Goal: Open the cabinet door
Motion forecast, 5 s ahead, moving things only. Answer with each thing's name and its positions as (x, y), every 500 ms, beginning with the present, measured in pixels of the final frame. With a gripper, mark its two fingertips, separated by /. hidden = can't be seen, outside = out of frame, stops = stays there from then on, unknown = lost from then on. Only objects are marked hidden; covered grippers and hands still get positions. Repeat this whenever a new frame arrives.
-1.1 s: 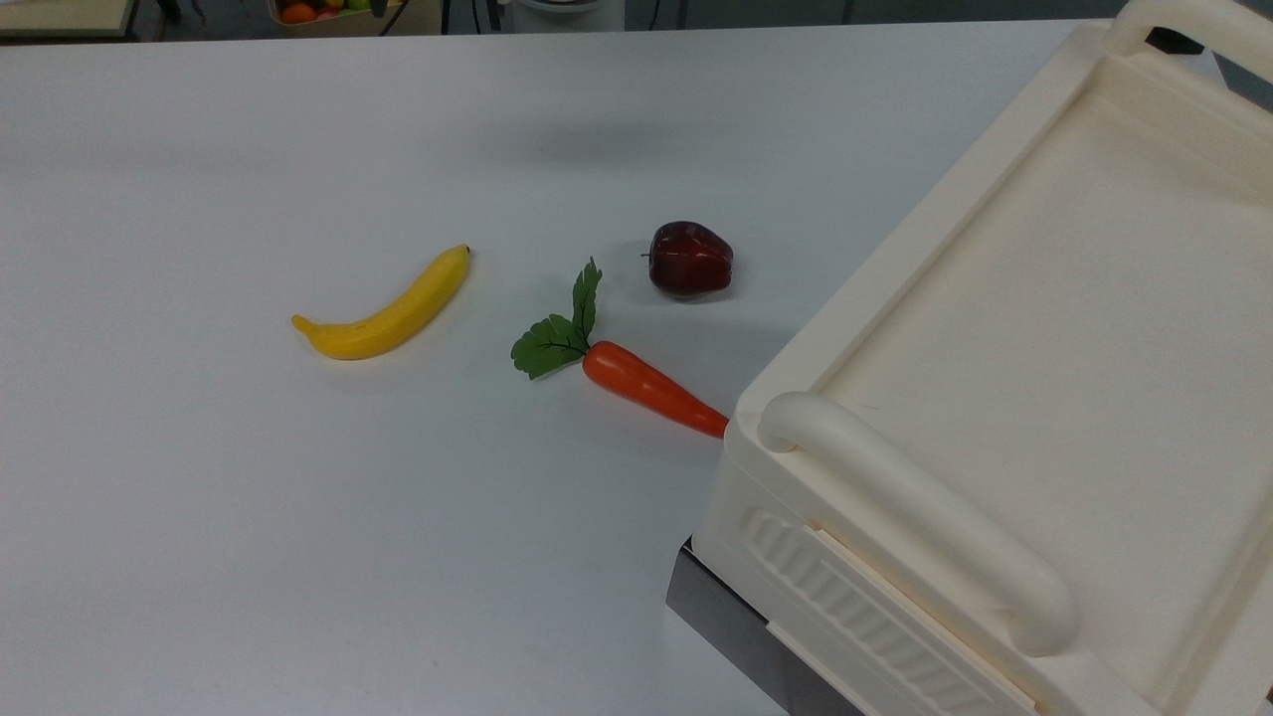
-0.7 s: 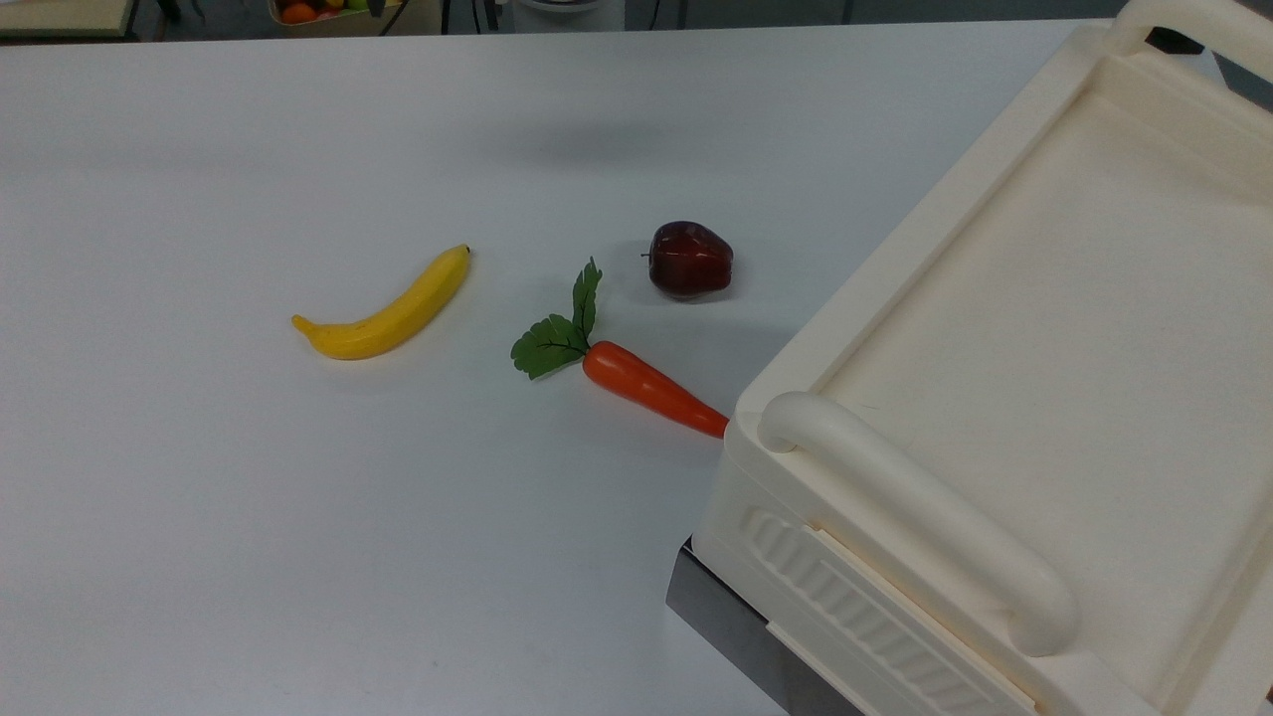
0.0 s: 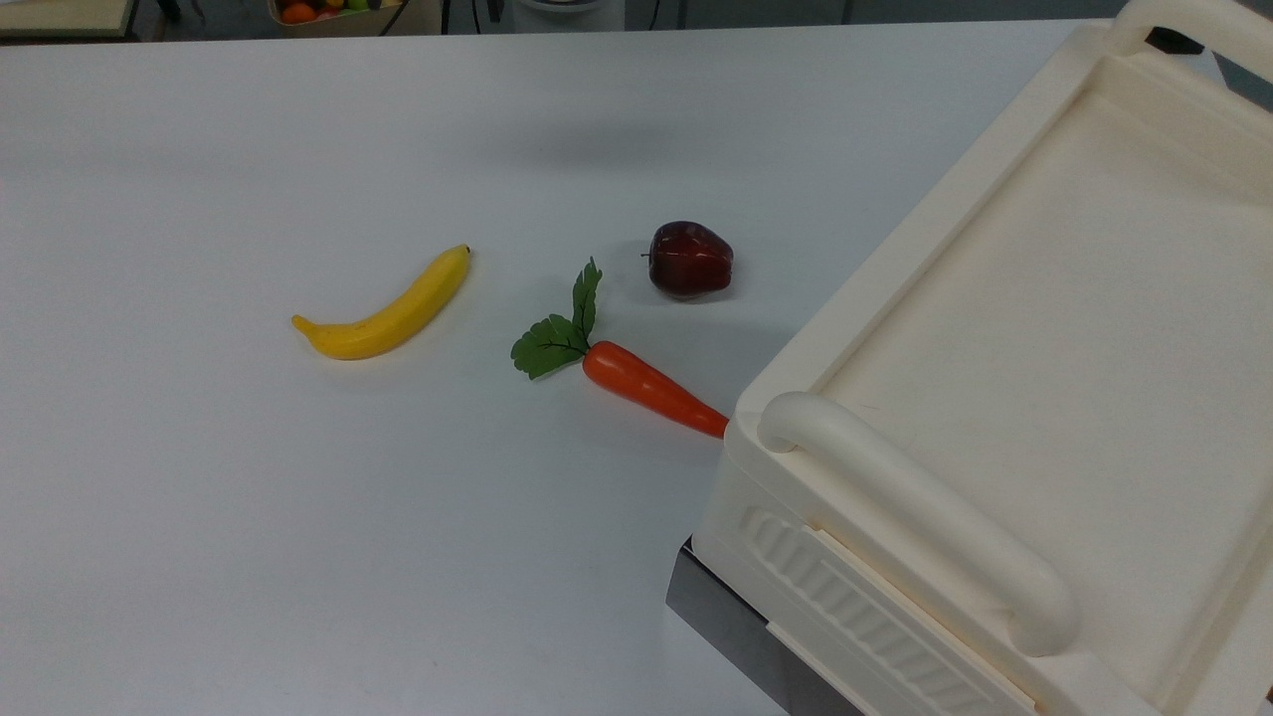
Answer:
cream cabinet door with copper handle: hidden hidden hidden hidden hidden hidden hidden (880, 285) (860, 274) stops
gripper: (385, 6)/(495, 17) (499, 5)/outside outside (852, 95)/(963, 45) (898, 188)/(994, 139) (946, 185)/(991, 160) (965, 178)/(984, 167) (938, 163)/(957, 152) (873, 136)/(895, 124) (733, 57)/(841, 10) (815, 18)/outside

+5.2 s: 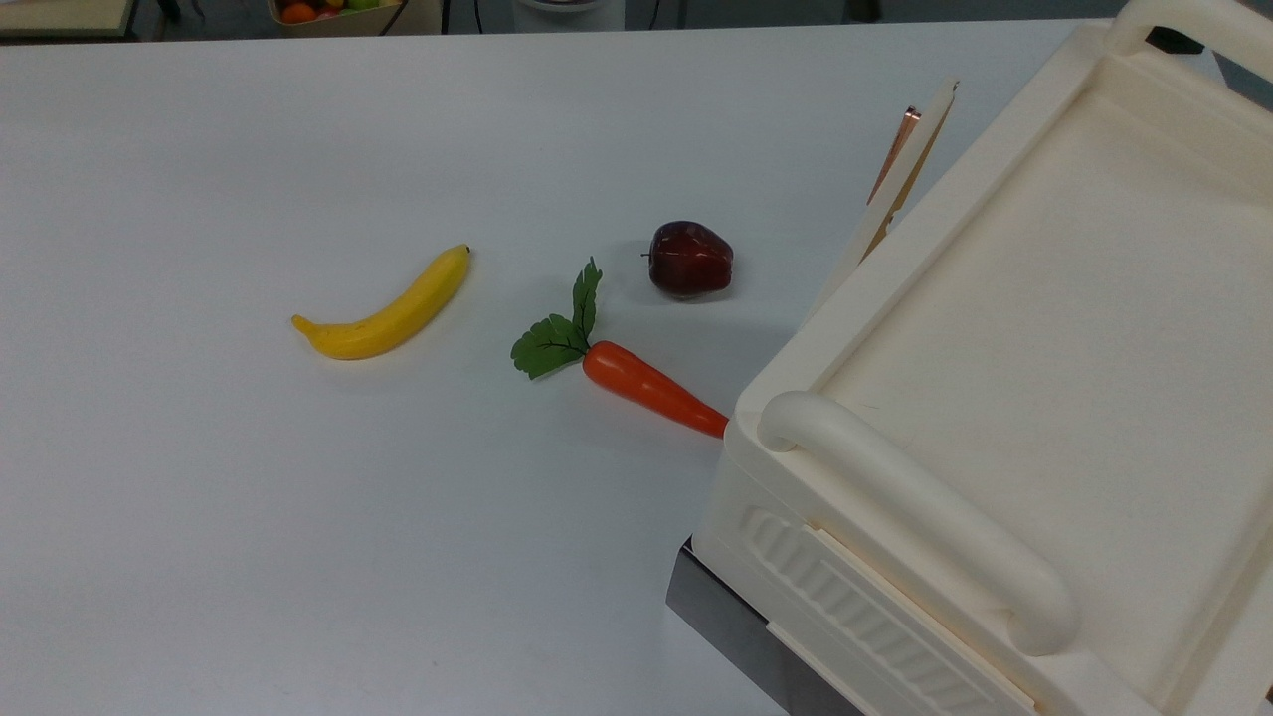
cream cabinet door with copper handle: (855, 271) (850, 269) (814, 263) (748, 260) (680, 265) (636, 279) (621, 288) (621, 288) (590, 312) (568, 330) (570, 331)
gripper: (871, 18)/outside (957, 91)/(1058, 30) (933, 104)/(1035, 44) (793, 67)/(909, 14) (775, 47)/outside (636, 107)/(756, 86) (532, 161)/(643, 153) (449, 207)/(562, 208) (358, 199)/(471, 209) (335, 204)/(447, 216) (372, 168)/(478, 178)

